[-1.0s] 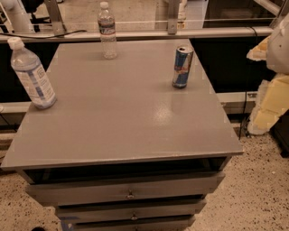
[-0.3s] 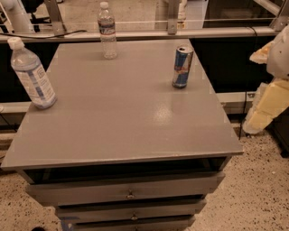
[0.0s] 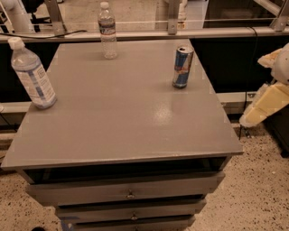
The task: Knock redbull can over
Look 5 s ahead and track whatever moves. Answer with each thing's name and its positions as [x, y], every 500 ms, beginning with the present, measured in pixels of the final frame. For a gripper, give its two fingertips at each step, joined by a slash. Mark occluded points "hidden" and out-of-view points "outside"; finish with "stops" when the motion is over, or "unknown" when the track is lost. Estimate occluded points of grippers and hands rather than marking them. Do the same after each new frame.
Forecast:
blue and silver Red Bull can: [182, 67] [182, 67] [182, 67] [182, 67] [182, 67] [182, 67] [182, 67] [169, 72] [147, 86] [141, 83] [135, 80]
robot gripper with yellow fingers: [242, 122]/[259, 61] [233, 109]/[259, 64] [217, 99]/[243, 69] [199, 94]/[221, 69] [187, 88]/[204, 65] [178, 84]/[192, 60] [170, 82]/[185, 57] [164, 79]/[177, 54] [160, 76]/[171, 51] [170, 81]/[180, 52] [180, 86]/[190, 54]

